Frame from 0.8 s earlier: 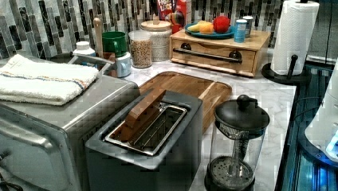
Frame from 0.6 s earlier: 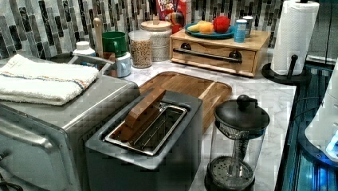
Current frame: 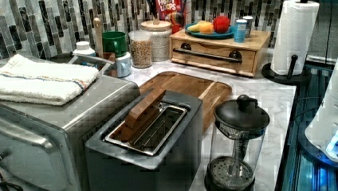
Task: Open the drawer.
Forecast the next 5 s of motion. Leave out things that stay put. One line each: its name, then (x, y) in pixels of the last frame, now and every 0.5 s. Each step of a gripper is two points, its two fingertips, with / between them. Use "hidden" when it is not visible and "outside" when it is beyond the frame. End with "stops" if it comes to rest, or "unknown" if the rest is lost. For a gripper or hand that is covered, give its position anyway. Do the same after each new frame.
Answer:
black robot gripper: (155, 17)/(182, 12) (168, 30)/(189, 23) (178, 37)/(194, 29) (184, 36)/(196, 27) (187, 32)/(199, 22) (192, 35)/(203, 25) (197, 45)/(207, 35) (200, 60)/(208, 48) (202, 71)/(210, 58) (200, 70)/(210, 58) (196, 71)/(208, 58)

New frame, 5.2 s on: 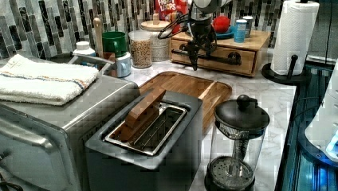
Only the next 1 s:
wooden drawer with black handle: (213, 54) (208, 60) (201, 65)
black robot gripper: (195, 71)/(208, 58) (182, 78)/(197, 65) (169, 86)/(185, 72)

